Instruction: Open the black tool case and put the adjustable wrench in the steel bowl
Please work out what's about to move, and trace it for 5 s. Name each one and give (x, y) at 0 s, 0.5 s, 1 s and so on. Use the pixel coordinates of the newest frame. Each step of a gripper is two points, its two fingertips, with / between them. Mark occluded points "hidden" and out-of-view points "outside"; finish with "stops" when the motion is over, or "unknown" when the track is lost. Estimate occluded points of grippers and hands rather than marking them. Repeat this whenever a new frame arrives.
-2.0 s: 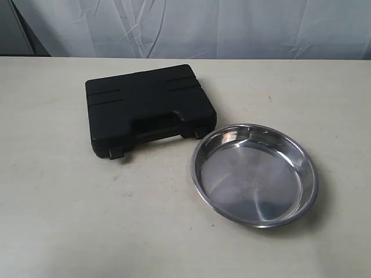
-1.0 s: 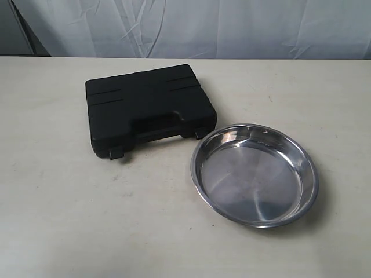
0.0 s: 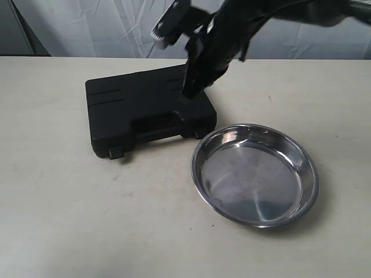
black tool case: (151, 110) (151, 110) (151, 110) (151, 109) (152, 108) (149, 120) (148, 120) (132, 131) (141, 119) (149, 111) (151, 115)
round steel bowl: (254, 175) (254, 175) (254, 175) (258, 179) (262, 184) stops
robot's right gripper: (189, 85)/(189, 85) (158, 127)/(164, 98) (164, 150)/(169, 123) (164, 143)/(166, 131) (159, 138)/(162, 127) (137, 143)/(141, 136) (132, 140)/(136, 133) (107, 108)/(114, 102) (126, 53)/(131, 47) (163, 30)/(173, 13) (159, 34)/(160, 34)

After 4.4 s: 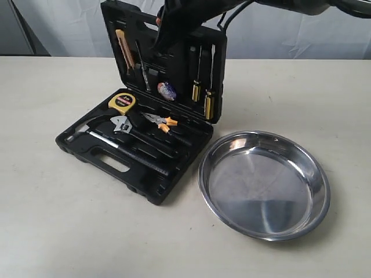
black tool case: (148, 110) (151, 114) (153, 119) (155, 123) (155, 123) (155, 123) (155, 123) (154, 122) (156, 120) (156, 117) (151, 122)
adjustable wrench with black handle: (144, 137) (144, 137) (144, 137) (144, 137) (144, 137) (144, 137) (144, 137) (144, 136) (146, 133) (145, 128) (135, 109)
robot's right gripper: (162, 27)/(167, 20) (163, 28)/(173, 16) (115, 158)/(115, 158) (169, 85)/(169, 85) (140, 116)/(143, 112) (128, 131)/(138, 116) (132, 148)/(145, 130) (138, 144)/(144, 135) (140, 137)/(146, 128) (138, 134)/(145, 125) (128, 113)/(135, 105)

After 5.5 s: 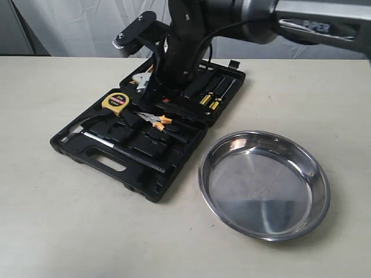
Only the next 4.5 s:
adjustable wrench with black handle: (166, 93) (277, 170) (265, 185) (263, 190) stops
robot's right gripper: (160, 100)/(168, 91) (258, 164)/(270, 157) (249, 180)/(263, 172) (264, 161)/(266, 160) (330, 138)/(332, 137) outside outside outside stops

